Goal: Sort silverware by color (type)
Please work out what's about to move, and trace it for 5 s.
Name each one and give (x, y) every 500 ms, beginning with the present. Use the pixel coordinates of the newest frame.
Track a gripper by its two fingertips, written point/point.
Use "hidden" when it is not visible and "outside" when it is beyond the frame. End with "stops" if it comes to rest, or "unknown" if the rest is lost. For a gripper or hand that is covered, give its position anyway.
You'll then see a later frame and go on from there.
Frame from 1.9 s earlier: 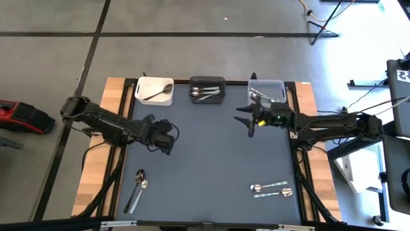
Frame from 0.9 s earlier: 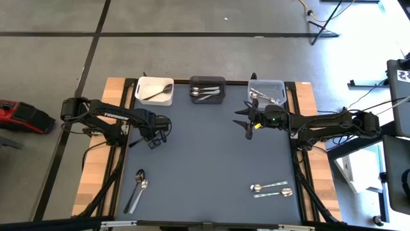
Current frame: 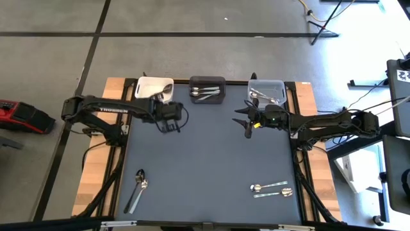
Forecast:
dark metal spoon: (154, 114) (156, 97) (157, 92) stops
dark metal spoon: (135, 191) (135, 191) (135, 191) (135, 191) (135, 191) (135, 191) (135, 191) (135, 191) (134, 189) (136, 184) (143, 173)
robot's left gripper: (169, 111)/(169, 111) (162, 86)/(163, 86) (159, 87)/(160, 87) (159, 87)/(161, 91) (171, 117)/(173, 121) (161, 158)/(163, 162) (138, 184)/(141, 187) (134, 186)/(137, 189) (135, 186)/(138, 188) (138, 179)/(138, 180) (153, 166)/(153, 167)
robot's right gripper: (233, 118)/(235, 111) (233, 113)/(236, 106) (233, 110)/(236, 102) (233, 109)/(236, 102) (231, 119)/(232, 111) (232, 145)/(231, 137) (233, 157)/(232, 149) (233, 157)/(232, 149) (233, 157)/(232, 149) (233, 157)/(232, 148) (232, 153)/(232, 144)

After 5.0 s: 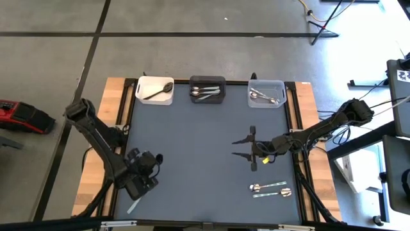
dark metal spoon: (143, 173) (153, 148) (153, 114) (154, 98) (155, 95) (157, 92) stops
robot's left gripper: (153, 166)/(153, 167) (165, 140)/(165, 141) (161, 104)/(161, 104) (160, 84)/(160, 84) (156, 86)/(156, 87) (163, 88)/(166, 91) (178, 126)/(180, 130) (177, 162)/(178, 167) (168, 190)/(170, 195) (154, 202)/(157, 206) (142, 199)/(145, 203)
robot's right gripper: (232, 153)/(232, 144) (232, 141)/(234, 133) (232, 116)/(235, 109) (232, 107)/(235, 100) (231, 109)/(235, 101) (231, 109)/(234, 102) (229, 118)/(231, 110) (229, 143)/(229, 134) (236, 164)/(234, 155) (238, 169)/(236, 160) (237, 167)/(236, 158)

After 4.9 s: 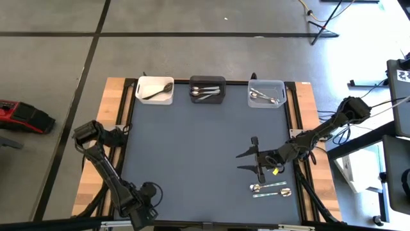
spoon with pale blue handle: hidden hidden hidden hidden hidden (193, 130) (202, 100) (204, 92) (206, 93) stops
robot's left gripper: (143, 203)/(147, 207) (140, 197)/(143, 201) (143, 197)/(144, 198) (158, 187)/(159, 188) (185, 160)/(185, 161) (201, 130)/(201, 131) (210, 94)/(210, 96) (205, 86)/(206, 88) (205, 88)/(206, 93) (214, 124)/(214, 129) (213, 155)/(213, 161)
robot's right gripper: (237, 167)/(236, 158) (237, 167)/(236, 158) (237, 167)/(236, 158) (237, 166)/(236, 157) (236, 157)/(236, 149) (236, 134)/(239, 127) (233, 113)/(237, 106) (235, 103)/(239, 97) (234, 104)/(238, 97) (230, 125)/(232, 117) (238, 161)/(237, 153)

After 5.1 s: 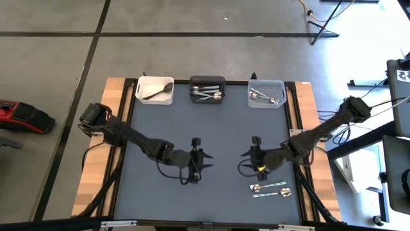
silver spoon with patterned handle: (268, 186) (268, 186) (268, 186) (265, 177) (263, 159) (262, 130) (262, 100) (266, 89) (269, 85) (267, 89) (265, 92)
robot's left gripper: (213, 158)/(213, 164) (210, 166)/(210, 172) (210, 165)/(210, 171) (210, 164)/(210, 170) (210, 164)/(209, 170) (209, 162)/(208, 167) (208, 166)/(206, 171) (206, 156)/(204, 161) stops
robot's right gripper: (242, 165)/(241, 156) (264, 185)/(262, 177) (268, 190)/(267, 182) (265, 182)/(265, 182) (257, 161)/(257, 161) (254, 129)/(254, 129) (256, 99)/(256, 98) (265, 82)/(265, 82) (268, 87)/(268, 87) (266, 90)/(268, 87) (253, 100)/(256, 95)

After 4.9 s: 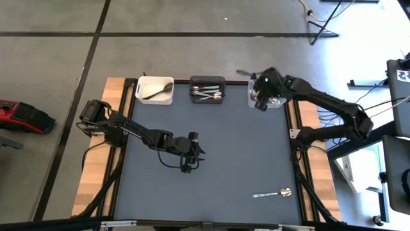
silver spoon with patterned handle: (274, 193) (274, 193) (274, 193) (273, 193) (270, 188) (259, 165) (253, 115) (262, 87) (266, 91) (266, 97) (266, 97)
robot's left gripper: (205, 154)/(204, 160) (206, 161)/(205, 166) (207, 174)/(206, 180) (210, 178)/(210, 185) (210, 177)/(210, 183) (210, 172)/(209, 178) (196, 151)/(195, 157) (191, 135)/(191, 140) (191, 128)/(191, 134) stops
robot's right gripper: (257, 94)/(260, 89) (251, 136)/(251, 130) (265, 180)/(263, 173) (272, 197)/(271, 191) (269, 191)/(268, 190) (254, 168)/(254, 168) (249, 113)/(249, 113) (258, 86)/(258, 86) (265, 89)/(266, 88) (258, 85)/(262, 81) (236, 102)/(236, 100)

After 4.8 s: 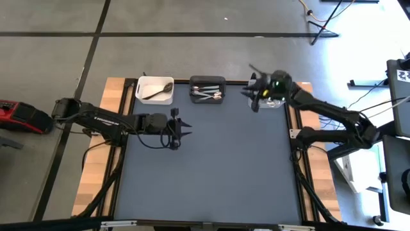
robot's left gripper: (192, 127)/(192, 132) (182, 131)/(182, 131) (170, 130)/(170, 130) (167, 131)/(167, 131) (163, 129)/(163, 129) stops
robot's right gripper: (243, 92)/(244, 88) (233, 114)/(233, 114) (235, 120)/(235, 120) (244, 122)/(244, 122) (250, 123)/(250, 123) (256, 121)/(256, 121) (258, 122)/(258, 122) (258, 121)/(258, 121) (257, 123)/(257, 123) (257, 128)/(257, 128) (257, 128)/(257, 128)

